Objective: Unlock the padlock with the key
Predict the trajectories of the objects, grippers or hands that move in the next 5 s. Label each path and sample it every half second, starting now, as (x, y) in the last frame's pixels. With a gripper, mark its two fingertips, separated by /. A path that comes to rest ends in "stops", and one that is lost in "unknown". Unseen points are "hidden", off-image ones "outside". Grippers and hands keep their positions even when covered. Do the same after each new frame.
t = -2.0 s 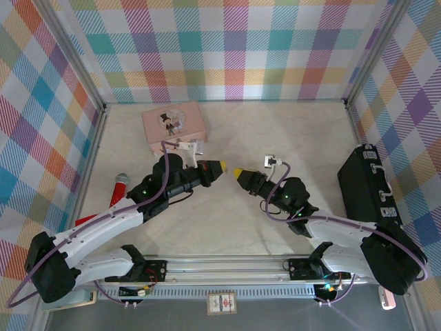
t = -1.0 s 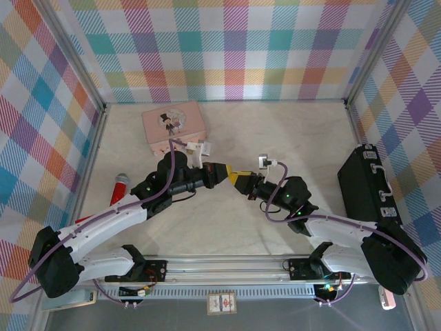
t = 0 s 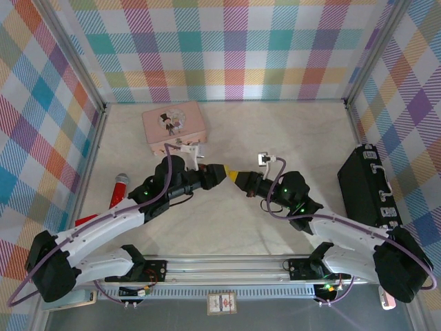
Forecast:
pink tin box: (175, 128) (175, 128) (175, 128) (175, 128) (175, 128) (174, 127) (176, 130) (188, 143) (207, 160) (209, 165) (209, 165)
small silver key: (227, 172) (234, 176) (241, 180) (247, 184) (251, 186) (253, 187) (253, 189) (249, 187) (246, 187) (245, 188) (244, 191)
robot's left gripper: (220, 167)/(227, 167) (170, 162)/(185, 159) (174, 162)/(186, 156) (182, 157)/(190, 149) (185, 150)/(190, 145) (186, 148)/(188, 146) (190, 152)/(191, 151) (207, 169)/(209, 169) (218, 191)/(219, 191) (211, 199)/(216, 201) (205, 196)/(214, 198)
robot's right gripper: (231, 173)/(231, 173) (236, 179)/(237, 179) (243, 187)/(244, 187) (250, 188)/(250, 188) (255, 189)/(255, 189) (257, 191)/(257, 191) (254, 191)/(254, 191) (251, 190)/(252, 190) (249, 190)/(249, 190) (245, 190)/(246, 190) (245, 191)/(245, 191)

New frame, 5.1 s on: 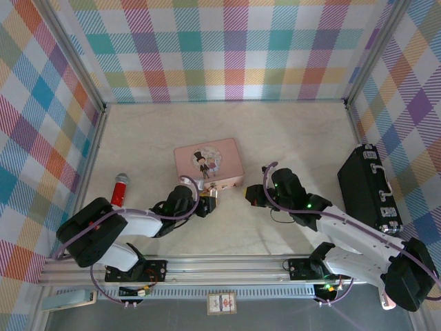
pink tin box: (209, 165) (209, 165) (209, 165) (209, 165) (209, 164) (208, 160) (208, 156) (208, 154) stops
brass padlock: (214, 197) (214, 197) (215, 196) (215, 196) (216, 194) (220, 189) (221, 185) stops
small silver key: (244, 192) (242, 196) (239, 200) (237, 204) (230, 208) (228, 205) (230, 197) (230, 193) stops
robot's left gripper: (206, 196)/(215, 198) (212, 196)/(218, 196) (215, 195)/(217, 195) (216, 195)/(217, 195) (217, 194)/(218, 194) (222, 187)/(223, 187) (223, 183)/(224, 182) stops
robot's right gripper: (245, 192)/(245, 193) (244, 196)/(244, 196) (243, 199)/(243, 199) (239, 208)/(240, 208) (231, 212)/(232, 212) (229, 210)/(229, 210) (231, 200)/(232, 200) (232, 197)/(232, 197) stops

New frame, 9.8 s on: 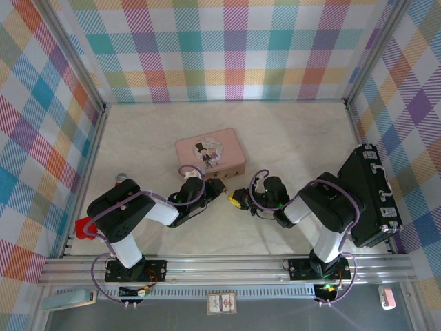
brass padlock: (222, 185) (222, 185) (224, 185) (224, 184) (224, 185) (225, 190) stops
robot's left gripper: (223, 183)/(224, 183) (222, 182)/(224, 181) (225, 182)/(226, 181) (225, 181)/(226, 180) (225, 181)/(226, 180) (223, 184)/(224, 183) (225, 190)/(226, 189) stops
robot's right gripper: (229, 196)/(229, 196) (229, 194)/(229, 195) (229, 191)/(229, 191) (229, 190)/(229, 190) (229, 188)/(230, 190) (229, 188)/(230, 195) (235, 187)/(240, 194) (238, 198)/(247, 195) (230, 207)/(239, 200) (226, 205)/(233, 198) (228, 202)/(233, 198)

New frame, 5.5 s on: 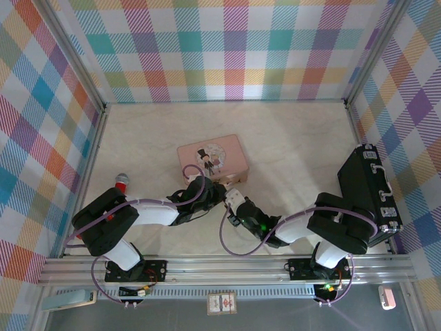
robot's left gripper: (225, 191)/(226, 190) (224, 190)/(225, 190) (224, 191)/(226, 190) (221, 189)/(228, 184) (219, 191)/(226, 186) (216, 190)/(224, 184) (200, 184)/(212, 179) (170, 179)/(183, 174) (172, 185)/(185, 180) (175, 185)/(189, 182) (184, 182)/(196, 178)
robot's right gripper: (228, 200)/(230, 199) (227, 200)/(228, 200) (227, 201)/(228, 201) (230, 199)/(230, 199) (231, 200)/(231, 200) (233, 202)/(237, 202) (230, 196)/(239, 195) (225, 187)/(233, 185) (223, 189)/(229, 187) stops

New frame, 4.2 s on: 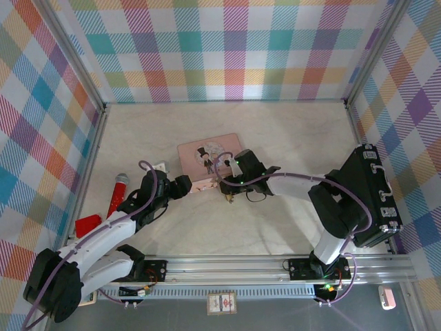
pink tin box: (213, 161) (213, 160) (213, 160) (214, 159) (219, 158) (220, 157) (220, 157) (221, 156) (222, 155) (225, 149) (228, 143)
brass padlock: (228, 195) (228, 195) (228, 195) (227, 194) (231, 193) (230, 190) (229, 188) (232, 183) (236, 181) (242, 188) (248, 196)
small silver key: (231, 201) (231, 201) (231, 201) (227, 201) (228, 200) (226, 197) (224, 194) (226, 188) (230, 185) (238, 194) (246, 203)
robot's left gripper: (173, 184)/(187, 179) (177, 185)/(191, 182) (185, 181)/(198, 178) (189, 181)/(202, 178) (197, 182)/(209, 178) (197, 183)/(209, 179) (197, 183)/(209, 179) (196, 184)/(208, 180) (195, 184)/(208, 180) (196, 183)/(209, 179) (198, 168)/(210, 164)
robot's right gripper: (222, 187)/(227, 186) (223, 188)/(227, 187) (223, 188)/(225, 187) (225, 186)/(226, 186) (232, 184)/(232, 185) (231, 183)/(232, 184) (234, 181)/(234, 181) (237, 178)/(237, 178) (242, 176)/(242, 176) (250, 176)/(250, 176) (259, 188)/(259, 188)

